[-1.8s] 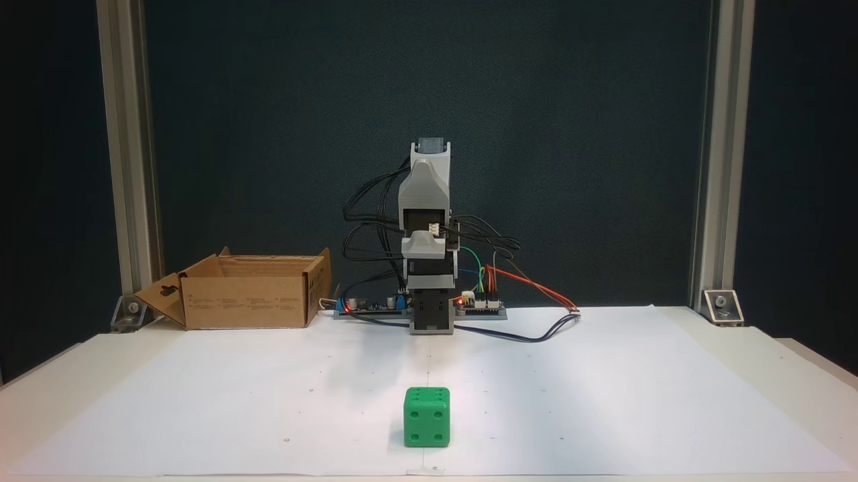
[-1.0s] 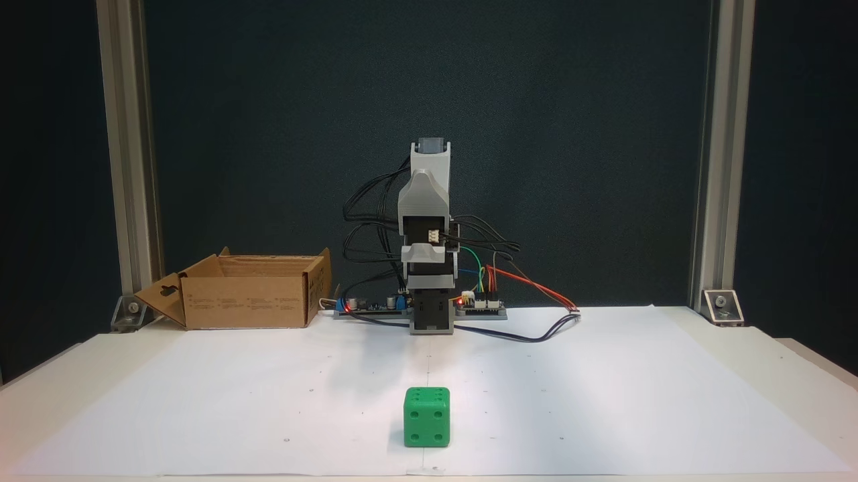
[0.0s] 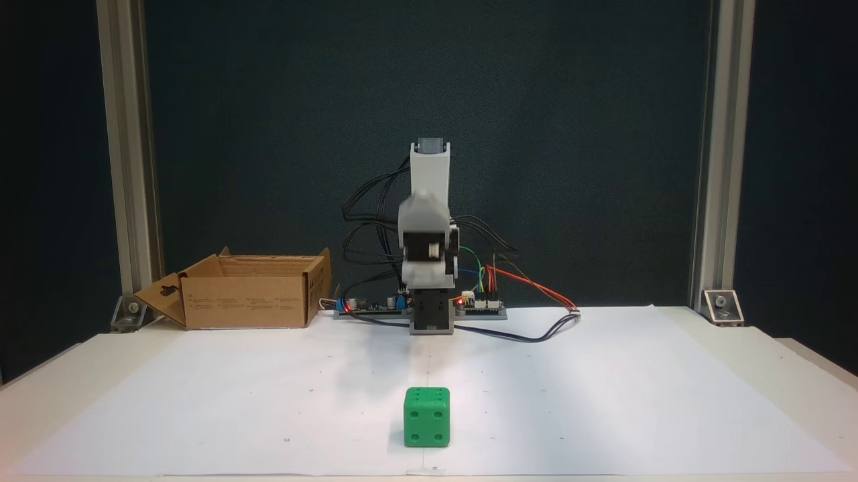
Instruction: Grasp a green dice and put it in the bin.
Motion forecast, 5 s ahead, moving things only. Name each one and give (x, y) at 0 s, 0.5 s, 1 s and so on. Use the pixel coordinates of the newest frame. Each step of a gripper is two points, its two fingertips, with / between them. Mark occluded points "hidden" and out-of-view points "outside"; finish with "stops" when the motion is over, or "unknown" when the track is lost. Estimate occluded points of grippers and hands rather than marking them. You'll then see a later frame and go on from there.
gripper: (431, 151)/(429, 203) (427, 152)/(425, 215) (409, 153)/(411, 211) (428, 152)/(428, 196) (453, 198)/(449, 236) (454, 255)/(454, 281) (445, 311)/(447, 323) (439, 368)/(443, 369) (413, 366)/(423, 369) (417, 409)/(426, 405) (417, 434)/(426, 426)

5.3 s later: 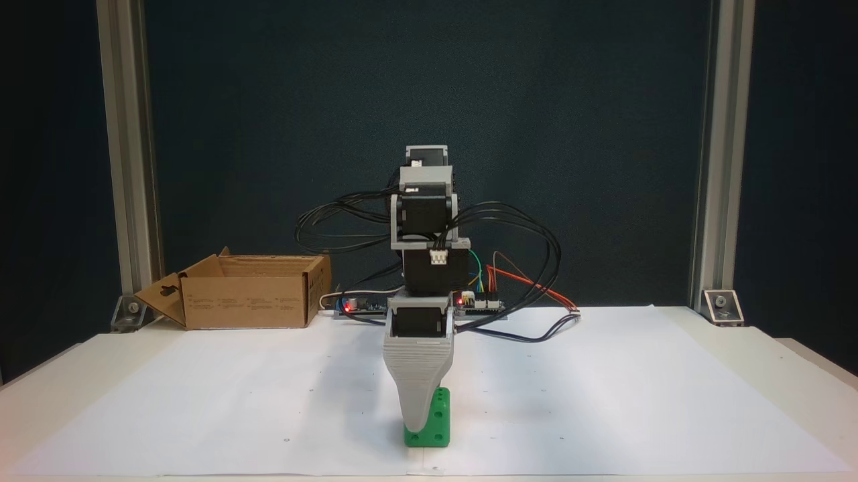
green dice: (426, 416) (427, 416) (428, 415) (428, 348) (384, 232) (277, 206) (261, 236) hidden hidden hidden hidden
gripper: (417, 450)/(426, 439) (418, 468)/(427, 452) (418, 475)/(424, 465) (418, 446)/(423, 441) (373, 243)/(383, 258) (196, 179)/(216, 195) (215, 239)/(234, 246) (195, 247)/(232, 260) (170, 132)/(205, 168) (344, 83)/(362, 145) (406, 170)/(415, 229)

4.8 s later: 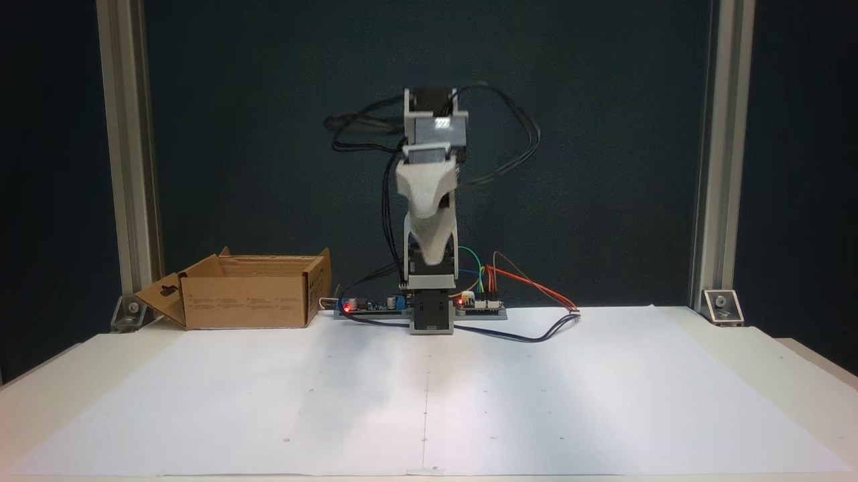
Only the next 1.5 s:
gripper: (433, 172)/(437, 225) (413, 188)/(420, 248) (424, 191)/(429, 253) (426, 167)/(430, 224)

